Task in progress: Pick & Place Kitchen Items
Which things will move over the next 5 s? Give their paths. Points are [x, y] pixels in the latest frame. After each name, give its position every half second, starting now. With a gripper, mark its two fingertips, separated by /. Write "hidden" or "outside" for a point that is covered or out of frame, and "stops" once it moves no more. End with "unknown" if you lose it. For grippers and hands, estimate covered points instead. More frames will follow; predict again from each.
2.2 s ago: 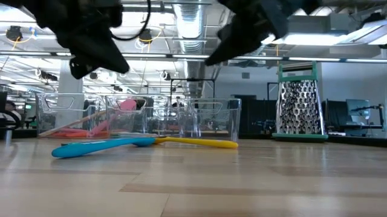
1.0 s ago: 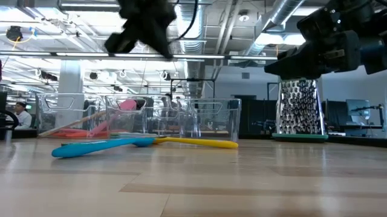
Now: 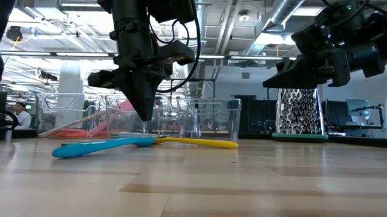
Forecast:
blue silicone spoon: [102, 146] [102, 146] [102, 146] [104, 145] [104, 146] [103, 146] [103, 134] [121, 91] [156, 47] [180, 39] [205, 30]
robot's left gripper: [146, 119]/[146, 119] [144, 120]/[149, 119] [123, 127]/[134, 126] [123, 140]/[134, 138] [123, 149]/[134, 147] [125, 150]/[134, 149] [128, 150]/[129, 150] [147, 95]/[147, 94] [183, 8]/[183, 7] [184, 21]/[184, 21] [213, 22]/[213, 22]
robot's right gripper: [262, 84]/[262, 84] [262, 85]/[262, 85] [263, 87]/[263, 87] [263, 87]/[263, 87] [263, 88]/[263, 88] [263, 88]/[263, 88] [263, 88]/[263, 88] [263, 88]/[263, 88] [263, 86]/[263, 86] [254, 60]/[254, 60] [229, 43]/[229, 43]

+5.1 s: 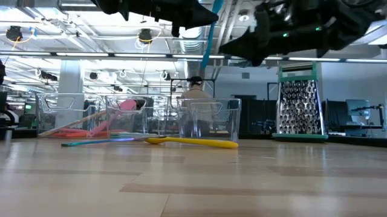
blue silicone spoon: [212, 28] [211, 31] [218, 35] [221, 35] [223, 33] [233, 28] [217, 59] [214, 96] [212, 113] [212, 119] [211, 121]
robot's left gripper: [215, 18]/[216, 18] [215, 23]/[215, 22] [222, 20]/[223, 20] [224, 21]/[224, 21] [223, 22]/[225, 19] [202, 8]/[203, 5] [159, 1]/[159, 1] [136, 4]/[136, 4] stops
robot's right gripper: [219, 49]/[219, 49] [207, 50]/[211, 57] [206, 32]/[210, 41] [207, 39]/[208, 40] [209, 37]/[209, 38] [221, 35]/[221, 36] [208, 66]/[209, 66] [204, 111]/[205, 112] [205, 124]/[206, 124] [209, 126]/[210, 126] [206, 125]/[209, 126]

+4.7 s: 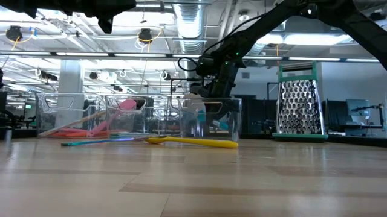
blue silicone spoon: [212, 121] [210, 121] [210, 129] [211, 137] stops
robot's left gripper: [135, 3]/[135, 3] [135, 3]/[135, 3] [135, 3]/[135, 2] [135, 3]/[135, 2] [135, 3]/[135, 3] [135, 3]/[135, 3] [135, 3]/[135, 3] [135, 3]/[135, 3] [136, 1]/[135, 0] [132, 4]/[132, 4] [129, 16]/[129, 16]
robot's right gripper: [207, 125]/[210, 126] [205, 124]/[208, 125] [204, 124]/[208, 125] [198, 99]/[206, 105] [201, 41]/[200, 45] outside [252, 2]/[252, 2] [283, 16]/[283, 17] [289, 54]/[289, 54] [289, 56]/[288, 56] [284, 60]/[284, 60]

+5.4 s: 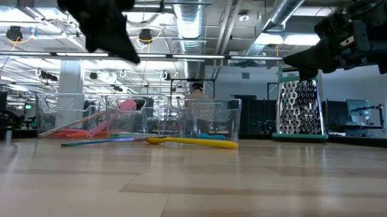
iridescent metal knife: [112, 140] [112, 140] [112, 140] [112, 140] [112, 140] [112, 140] [117, 140] [116, 131] [117, 107] [123, 77] [139, 39]
robot's left gripper: [140, 60]/[140, 60] [134, 104]/[135, 104] [124, 125]/[131, 123] [123, 133]/[134, 130] [132, 144]/[142, 142] [131, 148]/[139, 148] [134, 149]/[135, 149] [132, 141]/[133, 140] [136, 107]/[136, 107] [139, 75]/[139, 75] [148, 31]/[148, 31]
robot's right gripper: [284, 60]/[284, 60] [288, 76]/[287, 76] [288, 78]/[288, 78] [288, 77]/[288, 78] [287, 74]/[287, 74] stops

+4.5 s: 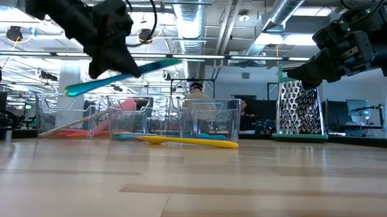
iridescent metal knife: [123, 77] [139, 39] [151, 26] [155, 40] [158, 81] [153, 108] [149, 122] [148, 129] [146, 136] stops
robot's left gripper: [139, 75]/[139, 75] [148, 31]/[148, 31] [157, 18]/[157, 18] [164, 35]/[164, 35] [166, 77]/[166, 77] [160, 107]/[161, 106] [158, 123]/[158, 123] [156, 126]/[156, 126] [161, 120]/[163, 119] [167, 64]/[167, 64] [147, 34]/[147, 34]
robot's right gripper: [287, 74]/[287, 74] [287, 72]/[286, 72] [285, 66]/[285, 66] [285, 66]/[285, 66] [285, 66]/[285, 66] [284, 67]/[284, 68] [283, 68]/[283, 69] [283, 69]/[283, 69] [283, 69]/[283, 69] [283, 69]/[283, 69] [279, 54]/[279, 54]

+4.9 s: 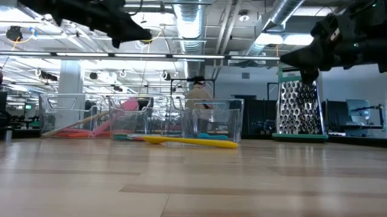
yellow silicone spoon: [190, 141] [190, 141] [190, 141] [190, 141] [190, 141] [190, 141] [190, 141] [190, 141] [191, 128] [193, 97] [194, 71]
robot's left gripper: [152, 36]/[152, 36] [133, 24]/[133, 24] [128, 30]/[128, 30] [123, 24]/[123, 24] [123, 26]/[123, 26] stops
robot's right gripper: [280, 59]/[280, 59] [266, 42]/[266, 42] [223, 51]/[223, 51] [202, 70]/[202, 70] [210, 104]/[210, 104] [198, 125]/[200, 124] [181, 127]/[191, 126] [175, 146]/[184, 143] [176, 151]/[180, 149] [183, 138]/[184, 138] [181, 60]/[181, 60]

